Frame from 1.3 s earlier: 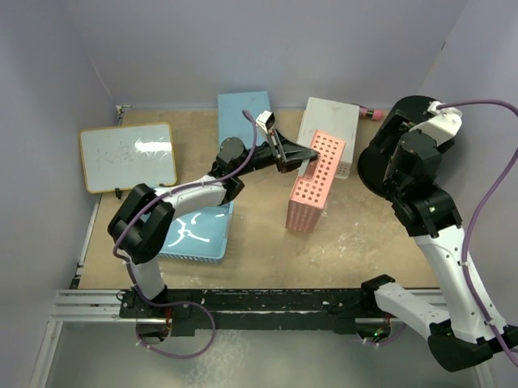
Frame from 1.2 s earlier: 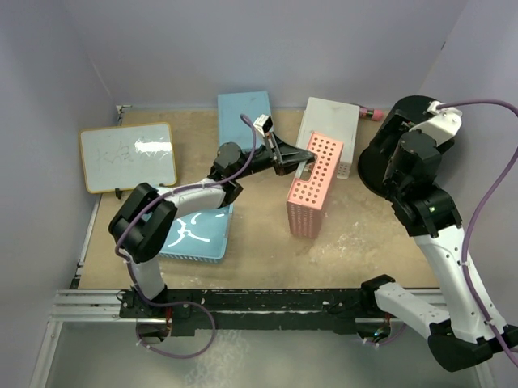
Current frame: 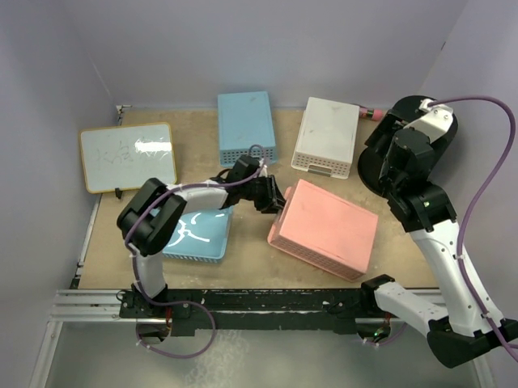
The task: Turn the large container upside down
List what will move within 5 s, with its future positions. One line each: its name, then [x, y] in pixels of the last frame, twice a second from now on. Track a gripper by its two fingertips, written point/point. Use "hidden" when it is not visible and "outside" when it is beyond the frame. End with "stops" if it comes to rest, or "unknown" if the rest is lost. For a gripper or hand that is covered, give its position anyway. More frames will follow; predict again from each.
pink perforated basket: [323, 230] [368, 235] [398, 246] [402, 248] stops
large blue perforated basket: [180, 224] [180, 224] [180, 224] [180, 224] [181, 224] [189, 223] [242, 201] [282, 194] [300, 199] [287, 211] [269, 192]
robot's left gripper: [286, 211]/[290, 209] [329, 213]/[336, 210] [312, 216]/[329, 217] [243, 188]/[265, 194] [224, 218]/[237, 221] [238, 226]/[242, 227] [280, 199]/[283, 200] [302, 157]/[302, 155] [292, 175]/[290, 173] [270, 190]/[269, 178] [245, 160]/[261, 153]
robot's right gripper: [384, 125]/[413, 139] [383, 126]/[412, 139] [380, 126]/[410, 140] [363, 131]/[392, 141] [350, 133]/[378, 142] [350, 134]/[378, 143] [355, 133]/[384, 143] [368, 131]/[398, 143] [368, 131]/[397, 143] [365, 132]/[395, 143] [361, 133]/[390, 143]

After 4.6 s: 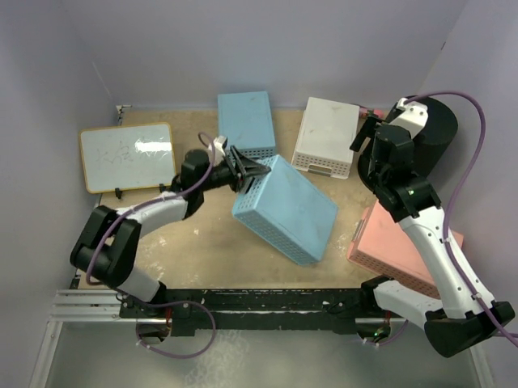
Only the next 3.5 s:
large blue perforated basket: [285, 210] [265, 188] [264, 188] [269, 203] [273, 211] [272, 212] [266, 216] [260, 219]
robot's left gripper: [265, 183]/[269, 171] [244, 160]/[260, 153] [243, 157]/[260, 152] [249, 168]/[264, 164] [248, 173]/[259, 167] [235, 167]/[248, 161] [179, 153]/[204, 150] [159, 152]/[185, 144]
robot's right gripper: [365, 132]/[394, 143] [361, 133]/[390, 143] [359, 133]/[388, 143] [358, 133]/[387, 143] [313, 141]/[340, 138] [294, 152]/[317, 144] [309, 147]/[336, 145] [317, 150]/[346, 154]

